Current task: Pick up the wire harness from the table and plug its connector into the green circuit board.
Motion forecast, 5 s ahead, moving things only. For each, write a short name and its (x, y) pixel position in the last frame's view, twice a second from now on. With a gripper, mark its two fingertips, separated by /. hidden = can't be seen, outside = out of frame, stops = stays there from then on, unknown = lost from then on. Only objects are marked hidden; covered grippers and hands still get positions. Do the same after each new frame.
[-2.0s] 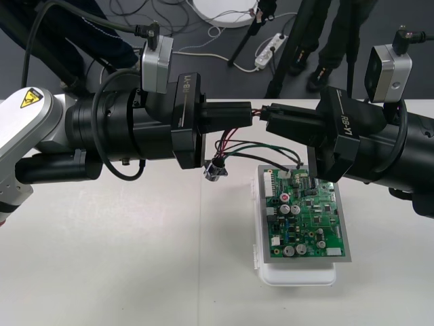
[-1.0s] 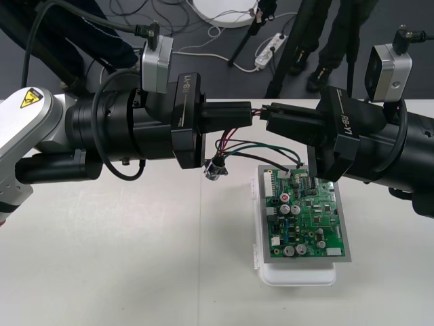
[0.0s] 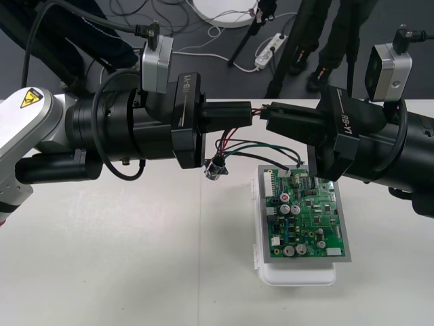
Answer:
wire harness with metal button: (248, 144) (248, 144) (248, 141) (246, 139) (243, 137) (240, 137) stops
robot's left gripper: (248, 121)/(248, 119) (248, 121)/(248, 119) (249, 133)/(248, 108) (249, 150)/(247, 94) (244, 152)/(241, 98) (244, 151)/(242, 97) (250, 151)/(248, 97) (253, 152)/(251, 99) (252, 132)/(251, 109) (251, 121)/(250, 117) (251, 120)/(250, 117)
robot's right gripper: (268, 115)/(268, 111) (268, 115)/(268, 111) (268, 115)/(268, 111) (268, 115)/(268, 110) (262, 109)/(263, 104) (259, 111)/(259, 107) stops

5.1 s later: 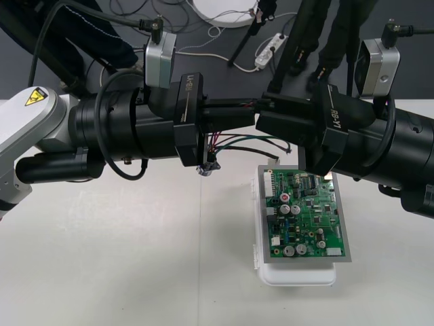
wire harness with metal button: (239, 137) (238, 140) (235, 145) (227, 161) (218, 174) (209, 183) (199, 193) (205, 201) (211, 209) (216, 217) (224, 216)
robot's left gripper: (251, 120)/(250, 117) (251, 119)/(250, 116) (247, 126)/(247, 122) (234, 146)/(234, 143) (228, 160)/(227, 156) (222, 174)/(222, 171) (202, 184)/(202, 181) (197, 200)/(197, 196) (203, 214)/(203, 211) (216, 216)/(216, 213) (227, 216)/(227, 212)
robot's right gripper: (257, 115)/(259, 101) (256, 133)/(261, 87) (275, 140)/(277, 96) (319, 175)/(315, 132) (351, 200)/(347, 157) (376, 214)/(370, 170) (384, 224)/(375, 180) (364, 231)/(353, 189) (356, 232)/(349, 191) (353, 233)/(347, 191) (356, 229)/(349, 186)

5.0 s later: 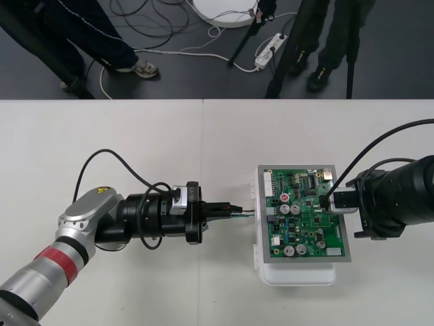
wire harness with metal button: (224, 216) (228, 216) (230, 219) (231, 220) (234, 220) stops
robot's left gripper: (227, 216)/(227, 212) (234, 216)/(234, 212) (239, 222)/(239, 219) (242, 222)/(242, 219) (246, 222)/(246, 218) (247, 224)/(247, 221) (250, 224)/(250, 221) stops
robot's right gripper: (356, 229)/(349, 186) (356, 229)/(348, 186) (352, 231)/(343, 188) (348, 232)/(341, 189) (347, 232)/(340, 189) (345, 232)/(338, 190) stops

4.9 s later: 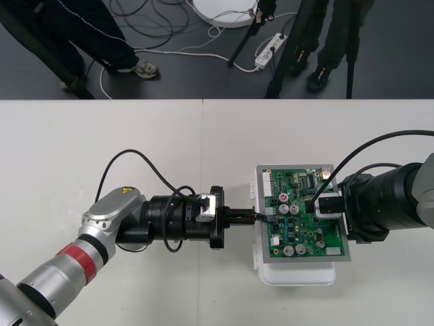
robot's left gripper: (250, 223)/(250, 220) (252, 224)/(252, 220) (253, 224)/(253, 221) (256, 225)/(256, 222) (256, 225)/(256, 222) (256, 227)/(256, 220) (253, 241)/(250, 196) (230, 235)/(226, 191) (195, 242)/(194, 197) (161, 246)/(166, 199) (109, 223)/(121, 171)
robot's right gripper: (343, 232)/(336, 189) (343, 232)/(337, 189) (343, 232)/(337, 189) (343, 232)/(336, 189) (343, 231)/(336, 189) (342, 231)/(336, 189) (342, 229)/(337, 187) (347, 220)/(339, 178) (380, 198)/(375, 152) (390, 188)/(384, 138) (398, 186)/(390, 129)

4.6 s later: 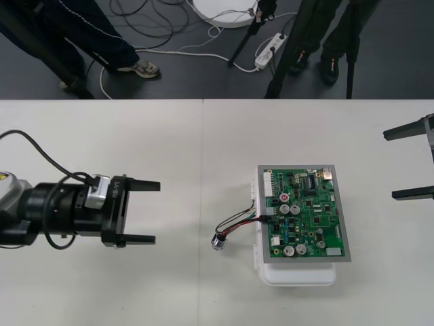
robot's left gripper: (152, 241)/(157, 193) (99, 221)/(112, 169) (57, 227)/(76, 166) (50, 232)/(68, 172) (51, 231)/(66, 174) (50, 229)/(62, 176) stops
robot's right gripper: (391, 189)/(384, 137) (396, 187)/(388, 129) (384, 198)/(382, 141) (419, 209)/(411, 148) outside/(426, 186) outside outside outside outside outside outside

